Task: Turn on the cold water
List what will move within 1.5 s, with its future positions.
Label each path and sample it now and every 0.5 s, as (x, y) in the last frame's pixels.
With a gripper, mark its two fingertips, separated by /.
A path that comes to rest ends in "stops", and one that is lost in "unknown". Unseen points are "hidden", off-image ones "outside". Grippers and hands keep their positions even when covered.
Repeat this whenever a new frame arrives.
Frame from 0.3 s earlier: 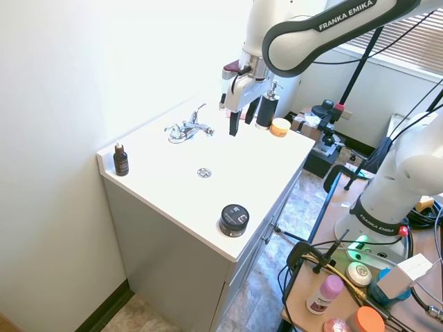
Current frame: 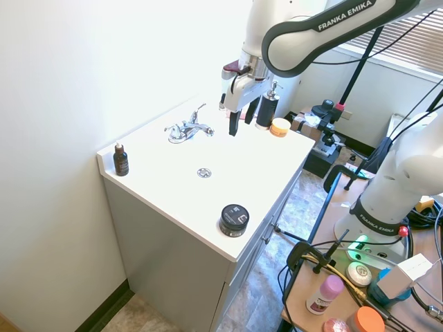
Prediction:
gripper: (253, 119)/(239, 128) (236, 98)/(218, 106) (226, 91)/(207, 99) (227, 100)/(209, 107)

